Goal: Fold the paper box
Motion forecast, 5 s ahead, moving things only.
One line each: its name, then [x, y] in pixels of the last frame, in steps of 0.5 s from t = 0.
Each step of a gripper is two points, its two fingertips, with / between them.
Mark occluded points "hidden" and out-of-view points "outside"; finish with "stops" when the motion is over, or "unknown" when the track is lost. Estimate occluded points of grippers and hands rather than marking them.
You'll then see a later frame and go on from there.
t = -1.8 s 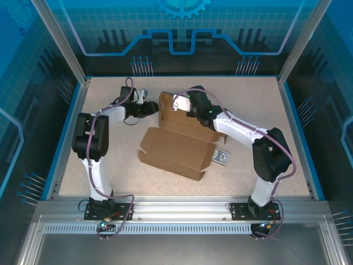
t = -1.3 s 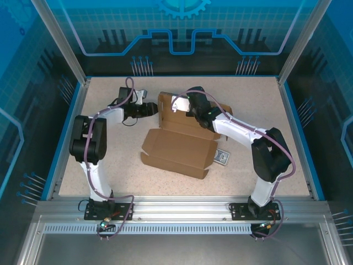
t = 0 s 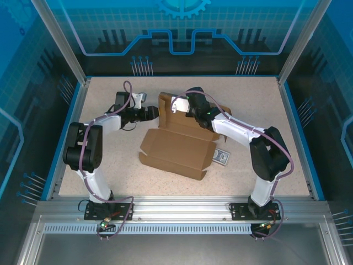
robot's left gripper: [150, 114]/[159, 113] [152, 112]/[162, 111] [152, 108]/[161, 108] [152, 108]/[160, 109] [152, 104]/[161, 106] [152, 103]/[160, 105] [154, 101]/[163, 105] [152, 101]/[163, 105] [154, 101]/[162, 105] [153, 100]/[161, 104] [152, 100]/[158, 104]

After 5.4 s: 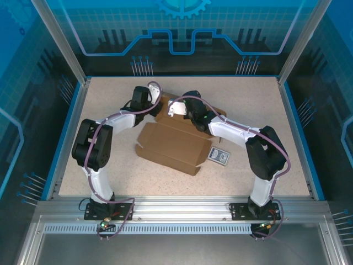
robot's left gripper: [153, 101]/[159, 104] [152, 100]/[157, 102] [154, 97]/[158, 98] [152, 97]/[159, 100] [148, 97]/[160, 102] [143, 103]/[157, 108] [145, 105]/[157, 106] [151, 104]/[161, 105] [156, 104]/[160, 105] stops

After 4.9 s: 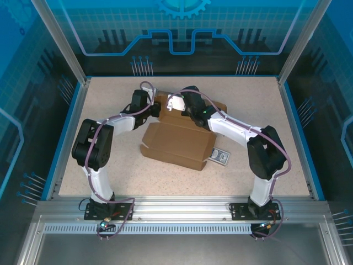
robot's right gripper: [186, 100]/[186, 97] [177, 104]/[181, 94] [177, 92]/[184, 84] [170, 91]/[177, 86] [168, 90]/[173, 87] [168, 94]/[173, 92] [168, 95]/[173, 92] [168, 95]/[173, 92] [168, 94]/[176, 90] [187, 88]/[198, 81] [205, 106]/[218, 101]

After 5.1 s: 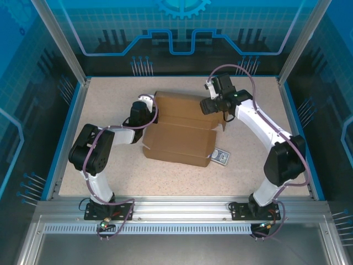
robot's right gripper: [205, 107]/[218, 102] [197, 109]/[209, 108] [203, 116]/[215, 115] [208, 125]/[221, 125] [205, 126]/[217, 127] [198, 122]/[209, 122] [197, 123]/[208, 122] [205, 116]/[217, 113] [239, 110]/[252, 111] [225, 117]/[235, 117] [216, 117]/[225, 116]

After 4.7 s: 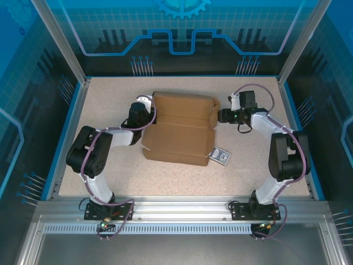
deck of playing cards: [220, 156] [220, 156] [221, 156] [221, 155] [221, 155] [224, 154] [226, 154] stops
robot's right gripper: [219, 117]/[229, 117] [214, 116]/[223, 114] [209, 115]/[217, 111] [207, 113]/[214, 110] [208, 110]/[213, 109] [212, 107]/[214, 106] [214, 106]/[216, 105] [210, 107]/[217, 106] [207, 102]/[221, 98] [197, 103]/[209, 92] [187, 103]/[195, 90]

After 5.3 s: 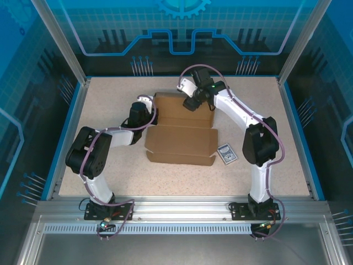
brown cardboard box: [183, 129] [179, 130] [176, 132] [176, 127] [174, 126] [176, 125] [176, 123] [172, 124] [172, 125] [170, 128] [169, 130]
robot's left gripper: [153, 109]/[156, 109] [147, 104]/[159, 106] [141, 112]/[153, 111] [122, 127]/[137, 122] [137, 131]/[145, 126] [144, 118]/[151, 113] [150, 101]/[158, 97] [153, 96]/[160, 95] [160, 96]/[164, 97] [164, 92]/[166, 94] [168, 92]/[170, 95]
robot's right gripper: [187, 104]/[193, 93] [185, 100]/[190, 94] [194, 100]/[197, 98] [201, 112]/[204, 111] [202, 120]/[205, 119] [202, 122]/[207, 121] [195, 131]/[204, 130] [190, 136]/[200, 134] [192, 133]/[206, 131] [195, 126]/[210, 124] [201, 124]/[216, 119]

